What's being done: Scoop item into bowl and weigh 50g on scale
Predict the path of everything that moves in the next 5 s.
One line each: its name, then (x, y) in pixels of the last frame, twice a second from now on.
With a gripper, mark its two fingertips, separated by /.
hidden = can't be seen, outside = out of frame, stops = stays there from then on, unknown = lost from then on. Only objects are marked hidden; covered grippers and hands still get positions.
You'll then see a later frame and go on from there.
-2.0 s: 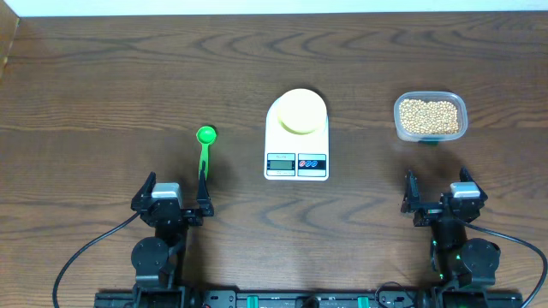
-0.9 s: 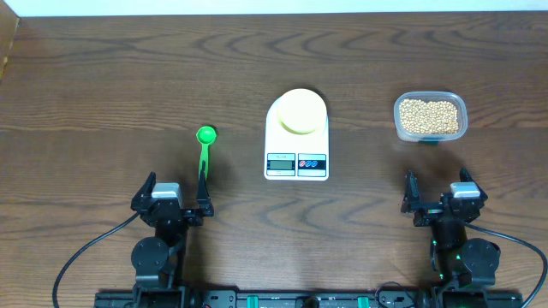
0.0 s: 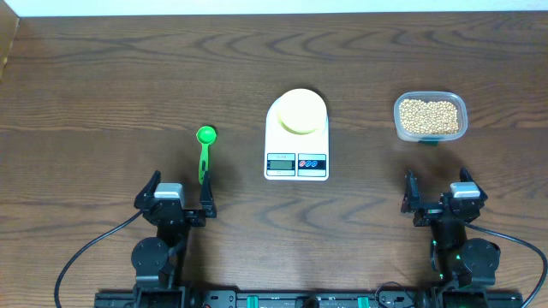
robot's left gripper: (161, 173)/(206, 174) (164, 166)/(210, 171) (165, 167)/(210, 170) (164, 175)/(209, 178) (162, 176)/(207, 178) (168, 161)/(212, 160) (167, 166)/(211, 160) (156, 165)/(198, 153) (175, 168)/(212, 159) (183, 166)/(217, 161) (190, 160)/(211, 158)

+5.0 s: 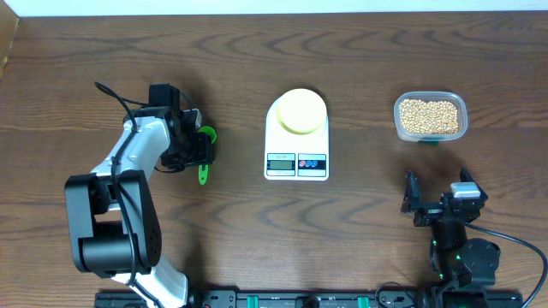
green measuring scoop: (205, 151) (205, 151) (205, 151) (205, 151) (205, 151) (205, 151) (204, 151) (202, 150) (203, 144) (219, 132) (237, 127)
robot's left gripper: (190, 160)/(211, 158) (193, 164)/(212, 162) (196, 164)/(209, 162) (195, 165)/(212, 163) (197, 167)/(210, 165) (197, 168)/(210, 166) (198, 167)/(208, 165) (199, 166)/(206, 165) (199, 161)/(205, 159) (221, 147)/(227, 145) (240, 147)/(244, 144)

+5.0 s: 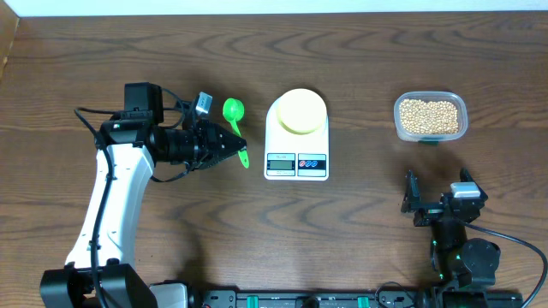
green measuring scoop: (237, 127) (238, 128) (241, 143) (277, 151) (314, 158) (342, 148) (348, 137) (353, 126) (368, 144) (377, 152) (382, 157)
robot's left gripper: (240, 147)/(244, 144) (241, 148)/(245, 145) (245, 163)/(248, 159) (281, 181)/(284, 179) (311, 177)/(315, 177) (338, 168)/(342, 167) (348, 158)/(352, 156) (359, 145)/(363, 142) (378, 164)/(382, 159) (387, 172)/(391, 167) (392, 178)/(397, 173)
robot's right gripper: (409, 172)/(458, 170) (409, 172)/(458, 170) (409, 172)/(458, 170) (409, 172)/(458, 170) (395, 175)/(426, 172) (383, 184)/(407, 173) (380, 190)/(396, 178) (392, 199)/(414, 187) (392, 197)/(409, 188) (393, 190)/(407, 185) (394, 186)/(404, 183)

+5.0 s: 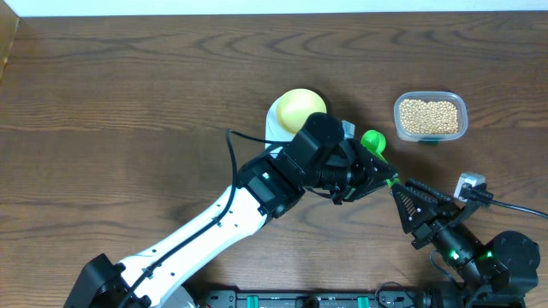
robot's left gripper: (392, 178)/(397, 173) (394, 180)/(399, 175) (397, 183)/(401, 178) (396, 183)/(401, 178) (392, 188)/(406, 172) (389, 179)/(402, 165) (384, 168)/(393, 158) (384, 163)/(390, 158) (381, 161)/(385, 157) (381, 157)/(382, 156) (379, 156)/(380, 155)
robot's right gripper: (394, 186)/(404, 183) (395, 185)/(402, 183) (396, 185)/(402, 184) (398, 185)/(398, 185) (401, 183)/(401, 183) (406, 180)/(406, 180) (402, 182)/(402, 182) (399, 185)/(399, 185) (398, 185)/(398, 185) (396, 186)/(396, 186) (399, 179)/(395, 192)

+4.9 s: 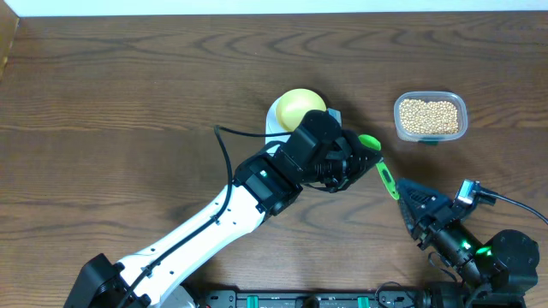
green measuring scoop: (378, 161) (381, 163) (391, 162) (396, 164) stops
robot's left gripper: (380, 156)/(381, 155) (382, 158)/(383, 157) (396, 155)/(397, 154) (399, 159)/(400, 158) stops
robot's right gripper: (398, 181)/(395, 190) (399, 179)/(394, 192) (399, 179)/(392, 193) (401, 177)/(395, 187) (403, 176)/(399, 184) (404, 176)/(400, 183) (404, 176)/(400, 182) (405, 175)/(400, 182) stops

